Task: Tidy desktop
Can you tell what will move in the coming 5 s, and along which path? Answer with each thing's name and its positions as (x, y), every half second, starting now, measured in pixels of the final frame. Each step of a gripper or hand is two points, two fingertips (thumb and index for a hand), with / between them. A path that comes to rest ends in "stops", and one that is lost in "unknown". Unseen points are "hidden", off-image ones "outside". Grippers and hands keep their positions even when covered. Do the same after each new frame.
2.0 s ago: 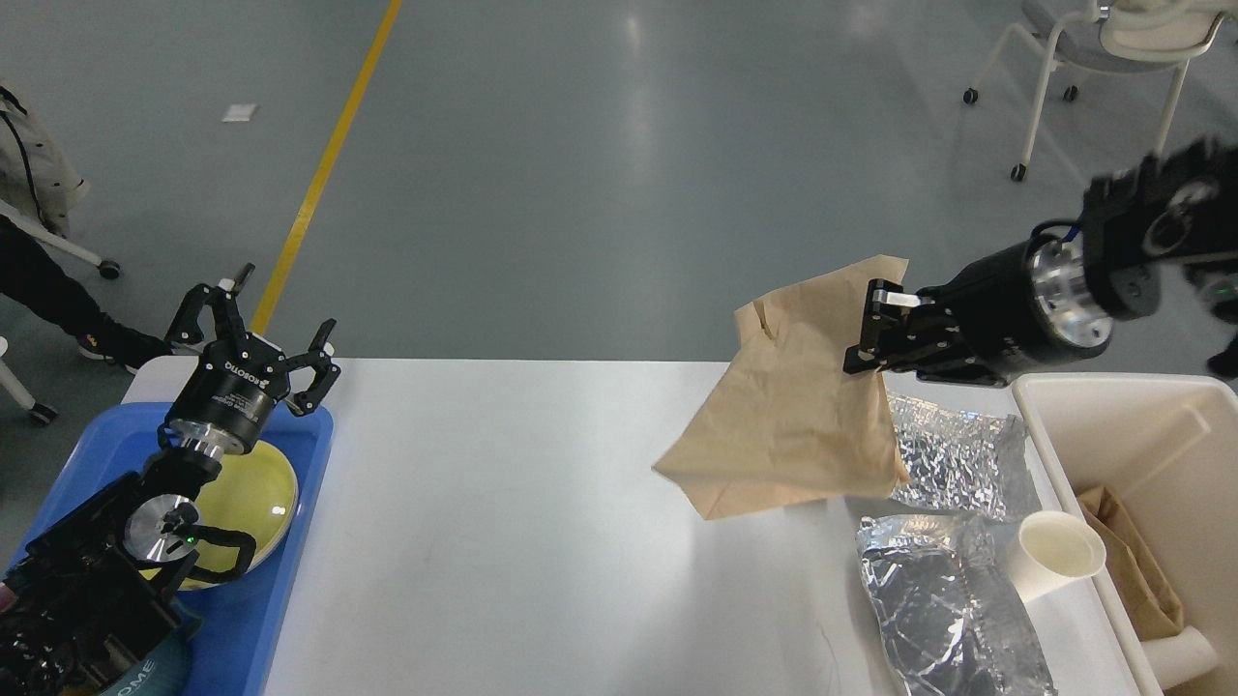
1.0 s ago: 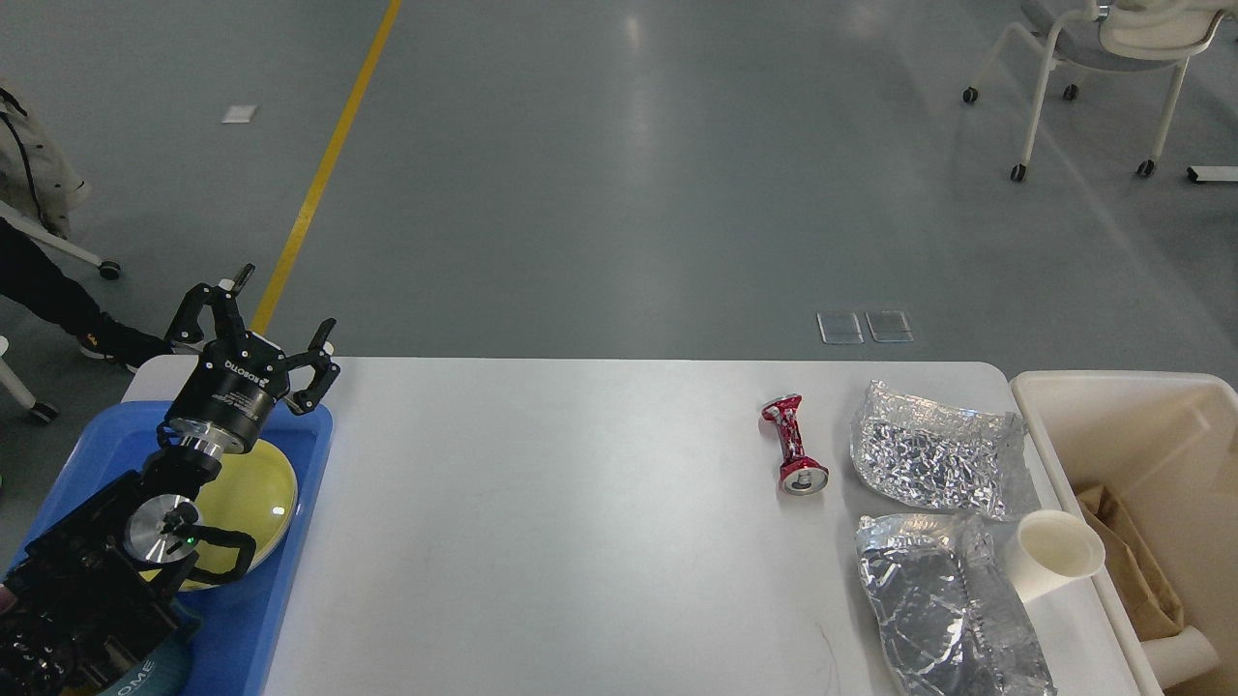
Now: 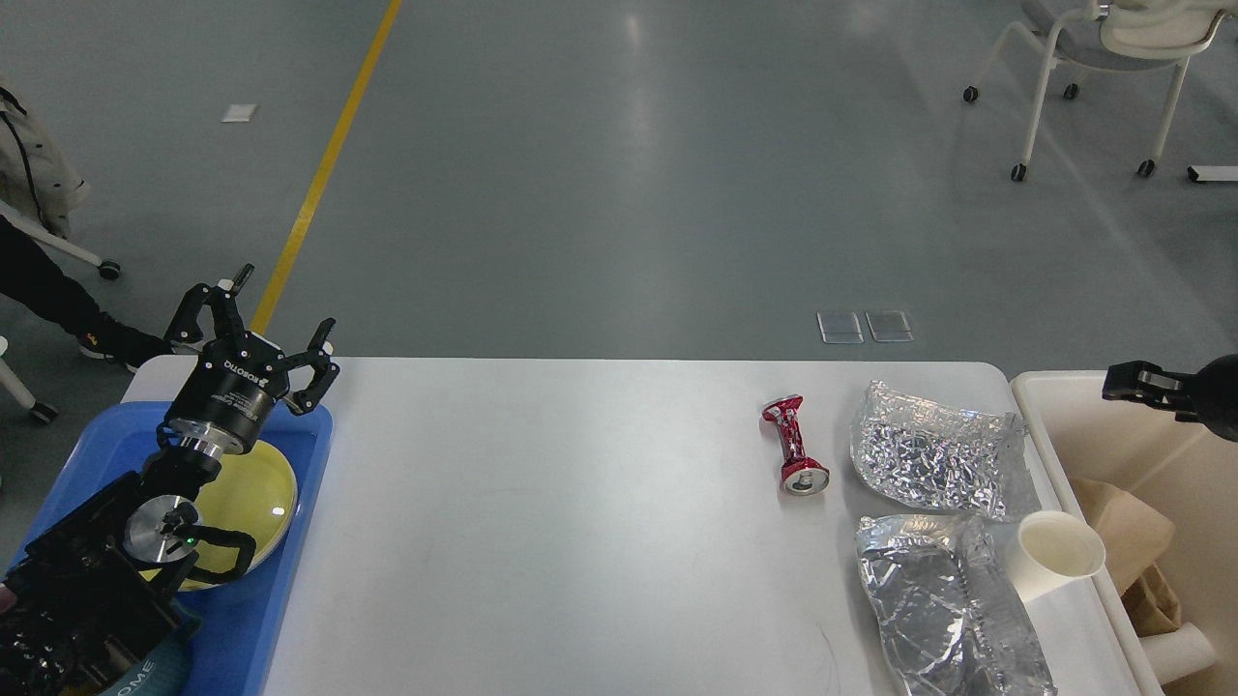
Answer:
white paper cup: (1052, 555) (1052, 555) (1052, 555) (1052, 555) (1052, 555) (1050, 554) (1062, 497) (1140, 328) hidden hidden (1194, 610)
robot's right gripper: (1098, 370)/(1188, 394) (1015, 256)/(1126, 265) (1072, 408)/(1173, 411) (1093, 495)/(1183, 502) (1080, 524)/(1168, 534) (1075, 544)/(1095, 546) (1082, 532)/(1082, 532) (1185, 264)/(1185, 264) outside outside (1230, 520)/outside

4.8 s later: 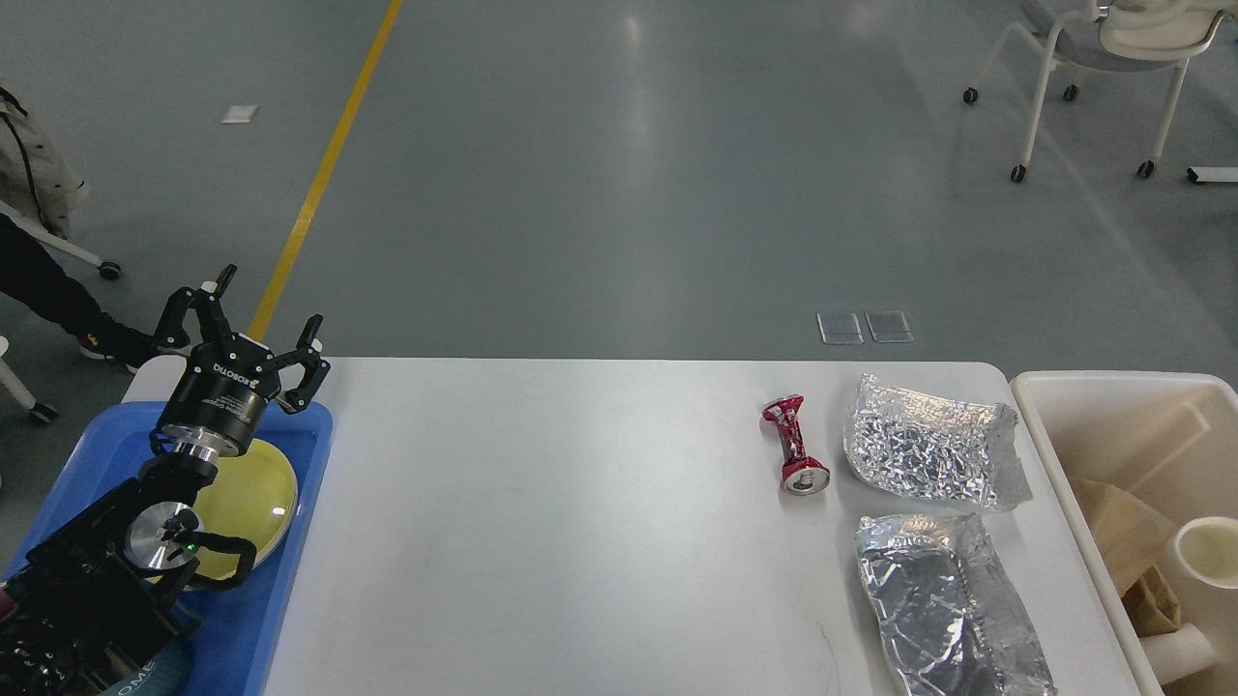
white paper cup: (1209, 580) (1171, 657) (1170, 657) (1170, 657) (1170, 657) hidden hidden (1170, 657) (1170, 657) (1170, 657) hidden
smooth silver foil bag: (950, 609) (950, 609) (950, 609) (950, 609) (949, 609) (943, 609) (939, 548) (1019, 312) (1182, 415) (1205, 538) (1162, 611)
robot's right gripper: outside (1208, 467)/outside (1038, 336)/(1135, 357) (968, 567)/(1050, 581) (965, 593)/(1030, 601) (970, 583)/(970, 583) (989, 574)/(989, 574) (1127, 279)/(1127, 279) outside outside outside

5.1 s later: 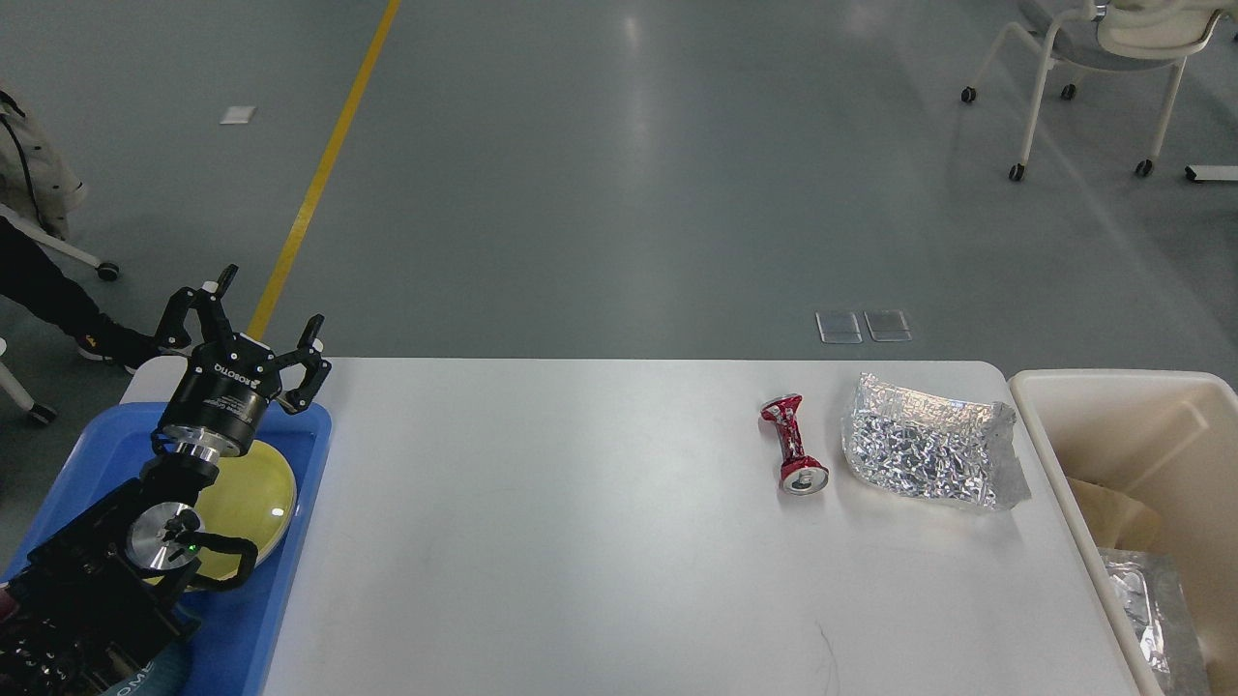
crinkled silver foil bag: (932, 445) (932, 445) (932, 445) (932, 445) (932, 444) (931, 443) (986, 335) (1109, 244) (1180, 436) (1163, 555) (1157, 619)
robot's right gripper: outside (1085, 158)/(1178, 191) (1044, 286)/(1131, 292) (986, 423)/(1062, 426) (999, 441)/(1009, 442) (1004, 454)/(1004, 454) (1104, 360)/(1104, 360) outside outside (1210, 490)/outside (1098, 431)/(1201, 443)

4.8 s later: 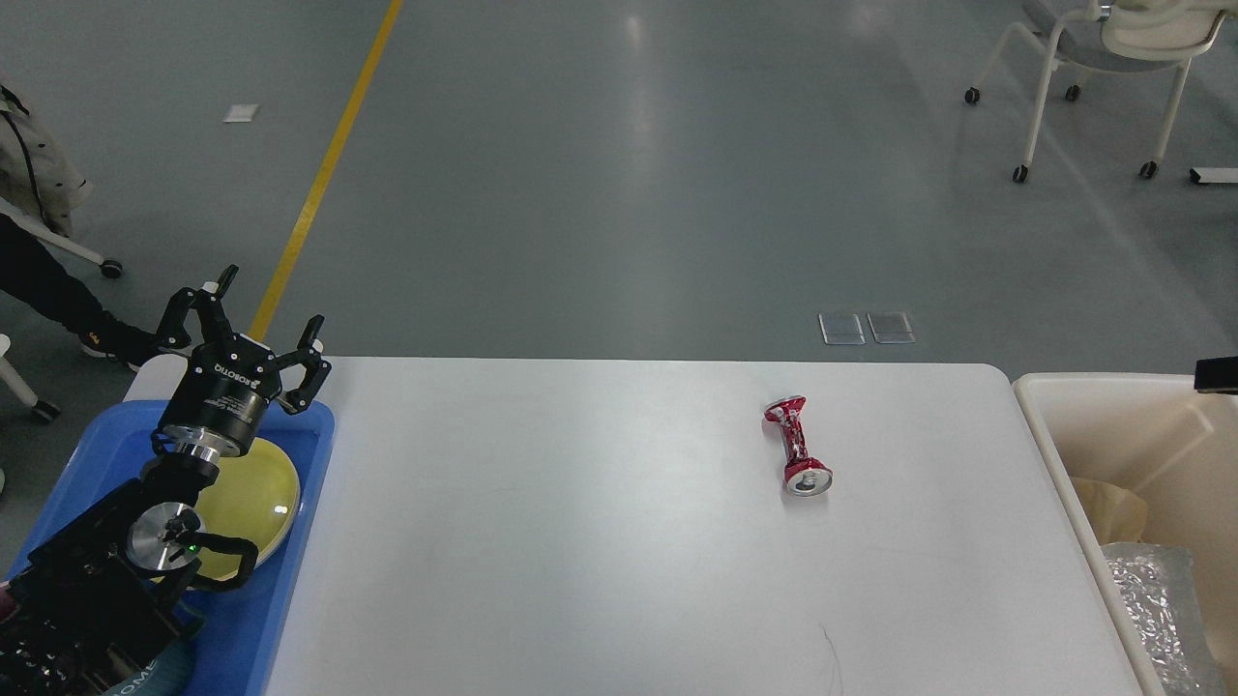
crushed red can: (795, 447) (795, 447) (795, 447) (795, 447) (795, 447) (797, 447) (807, 447) (881, 384) (996, 290) (1112, 195) hidden
robot's right gripper: (1202, 387)/outside (944, 241)/(1031, 252) (738, 384)/(801, 375) (761, 419)/(825, 411) (766, 435)/(831, 431) (779, 448)/(820, 447) (799, 451)/(799, 451) (823, 417)/(823, 417) (954, 300)/(954, 300) (1061, 219)/(1061, 219) outside

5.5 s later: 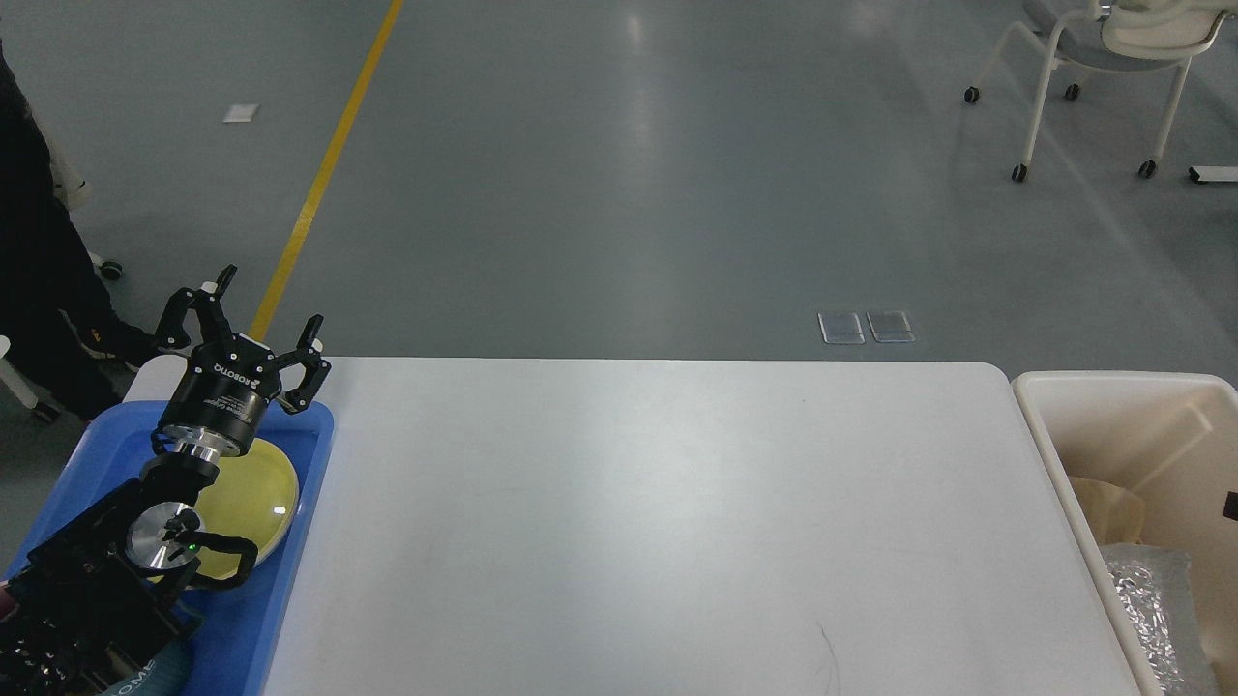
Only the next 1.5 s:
human hand on the left: outside outside (236, 265)/(218, 280) (381, 252)/(367, 263)
human hand on the right: outside (93, 62)/(108, 43) (255, 78)/(265, 57) (493, 95)/(499, 78)
robot's right gripper: outside (1171, 512)/outside (1101, 261)/(1149, 315) (914, 205)/(870, 269)

